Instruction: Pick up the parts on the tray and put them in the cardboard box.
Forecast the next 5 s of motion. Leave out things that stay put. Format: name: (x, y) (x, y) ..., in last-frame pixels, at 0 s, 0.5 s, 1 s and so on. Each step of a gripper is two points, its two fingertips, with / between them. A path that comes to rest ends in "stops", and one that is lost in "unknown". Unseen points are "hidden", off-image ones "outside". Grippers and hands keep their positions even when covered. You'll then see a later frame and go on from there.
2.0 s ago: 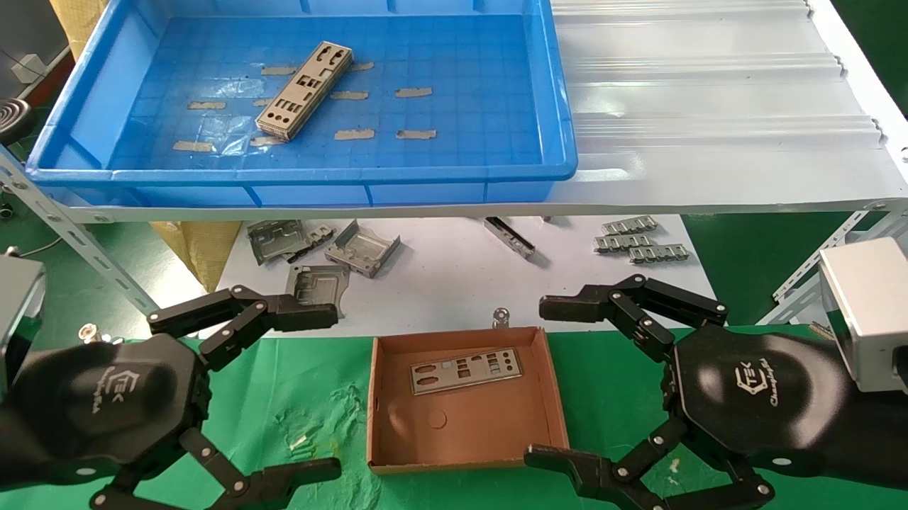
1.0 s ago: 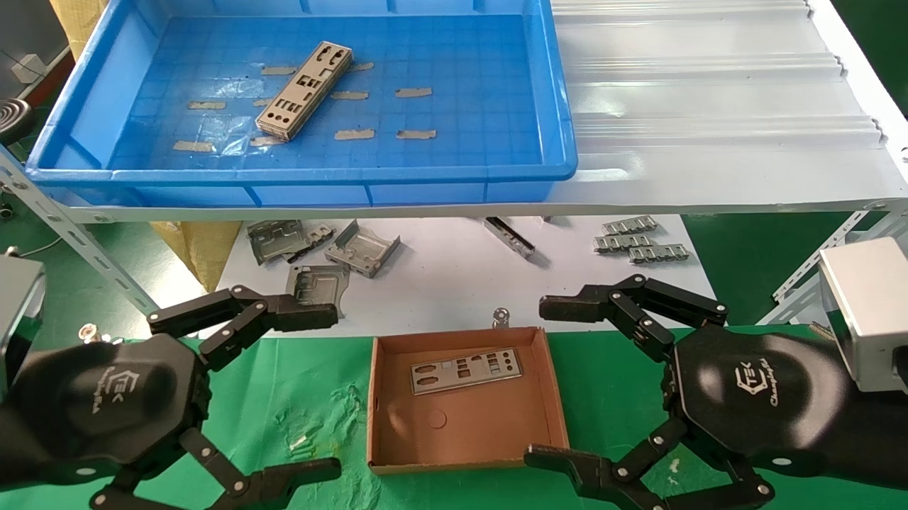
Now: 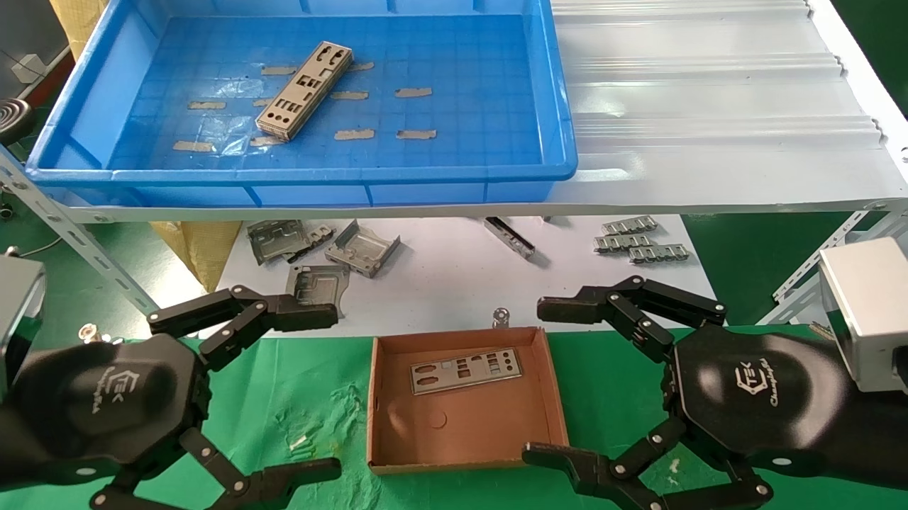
perforated metal plate: (304, 89) (304, 89) (304, 89) (304, 89) (304, 89) (304, 89) (304, 89) (304, 89) (300, 86) (297, 74) (302, 52)
robot's left gripper: (321, 447)/(321, 323) (321, 447)/(321, 323) (321, 445)/(321, 321) (341, 260)/(320, 173) (345, 52)/(301, 6) (329, 55)/(281, 23) (331, 70)/(284, 37) (329, 69)/(289, 44) (322, 64)/(298, 50) (316, 51)/(298, 39) (323, 32)/(304, 20)
robot's right gripper: (532, 458)/(539, 311) (522, 440)/(528, 321) (510, 404)/(514, 347) (508, 381)/(509, 367) stops

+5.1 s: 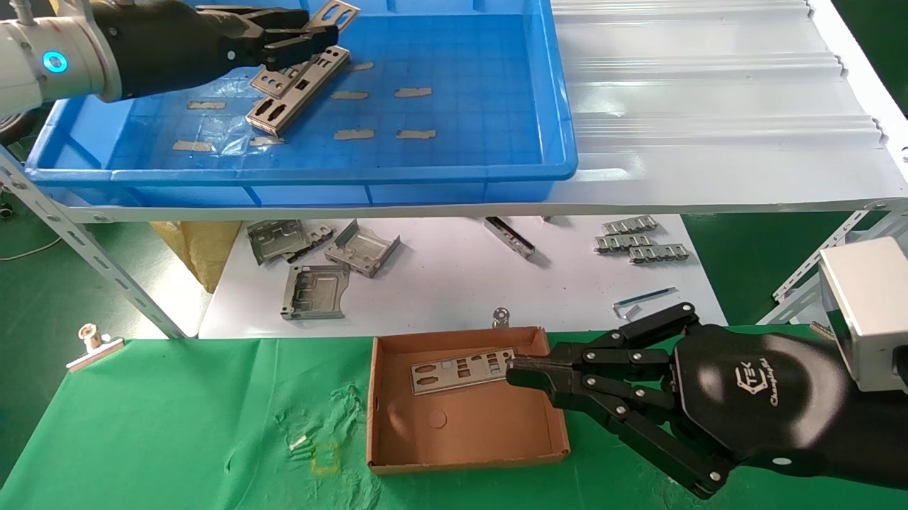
perforated metal plate: (304, 48) (373, 125) (419, 252) (452, 358) (459, 373) (461, 378) stops
robot's left gripper: (332, 31)/(314, 18) (402, 103)/(391, 82) (437, 240)/(433, 212) (477, 373)/(476, 346) (484, 386)/(482, 362) (484, 384)/(481, 357) (498, 395)/(490, 348) (493, 397)/(481, 334) (468, 370)/(450, 304) (424, 354)/(405, 282) (370, 374)/(357, 284)
robot's right gripper: (508, 377)/(508, 370) (508, 382)/(509, 365) (511, 410)/(516, 342) (524, 444)/(531, 319) (533, 459)/(539, 310) stops

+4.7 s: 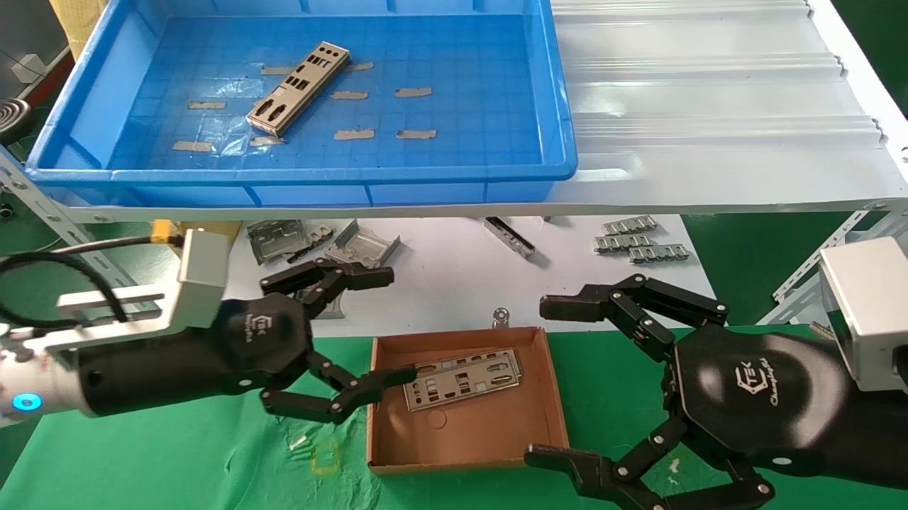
robot's left gripper: (403, 356)/(386, 279) (348, 399)/(339, 296) (314, 464)/(317, 332) (317, 454)/(319, 327) (319, 450)/(320, 324) stops

